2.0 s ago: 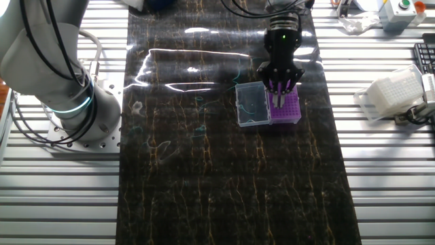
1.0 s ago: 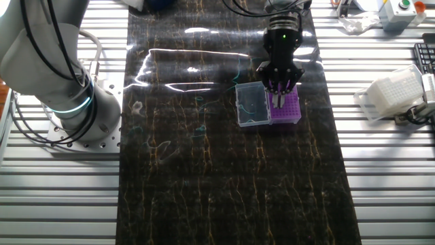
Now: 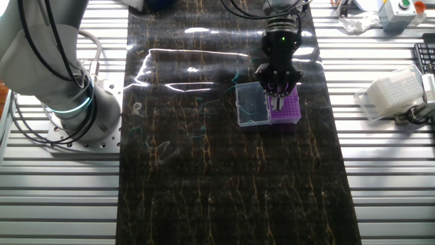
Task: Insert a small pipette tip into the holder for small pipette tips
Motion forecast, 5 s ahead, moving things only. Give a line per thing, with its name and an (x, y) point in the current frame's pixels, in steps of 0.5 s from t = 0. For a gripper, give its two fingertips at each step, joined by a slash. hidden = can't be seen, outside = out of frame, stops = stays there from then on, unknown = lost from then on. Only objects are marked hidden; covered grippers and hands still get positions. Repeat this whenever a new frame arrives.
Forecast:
gripper: (278, 110)/(279, 110) (279, 111)/(280, 111) (279, 113)/(280, 113) (278, 111)/(279, 111) (278, 113)/(279, 113) (277, 115)/(278, 115) (277, 114)/(278, 114) (275, 114)/(280, 114) (267, 108)/(286, 109) (271, 110)/(281, 110) (274, 114)/(274, 114)

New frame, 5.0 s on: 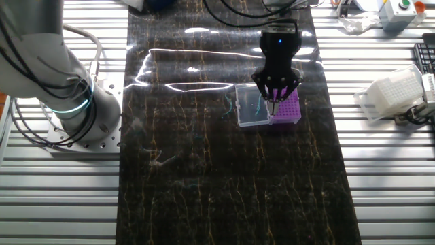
gripper: (274, 114)/(274, 114) (277, 115)/(277, 115) (281, 114)/(281, 114) (281, 114)/(281, 114) (281, 114)/(281, 114) (281, 115)/(281, 115) (281, 115)/(281, 115) (282, 115)/(282, 115) (284, 113)/(284, 113) (284, 113)/(284, 113) (288, 112)/(288, 112)

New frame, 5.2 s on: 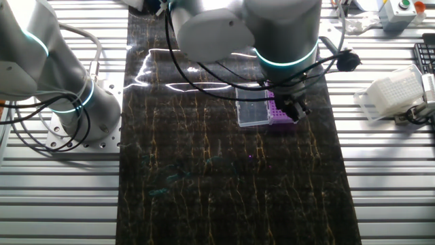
gripper: (289, 113)/(289, 113) (287, 110)/(291, 115) (287, 110)/(290, 116) (281, 111)/(285, 117) (278, 112)/(281, 118) (275, 112)/(279, 118) (273, 115)/(275, 119) (275, 117)/(275, 117) (273, 115)/(276, 120) (275, 113)/(278, 119) (281, 114)/(281, 114)

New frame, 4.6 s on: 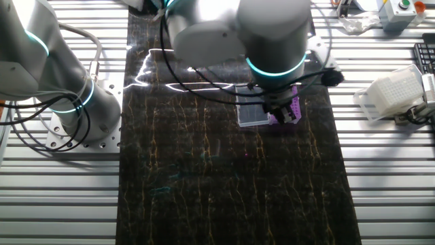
gripper: (278, 114)/(278, 115) (281, 114)/(281, 114) (281, 109)/(281, 109) (279, 104)/(282, 107) (280, 105)/(281, 105) stops

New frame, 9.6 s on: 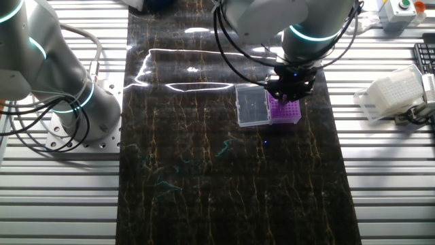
gripper: (282, 104)/(282, 104) (282, 104)/(282, 104) (282, 103)/(282, 104) (286, 100)/(286, 100) (288, 98)/(288, 98) (288, 98)/(288, 98) (288, 97)/(288, 97) (289, 95)/(289, 95) (292, 92)/(292, 92) (293, 85)/(293, 85) (296, 80)/(296, 80)

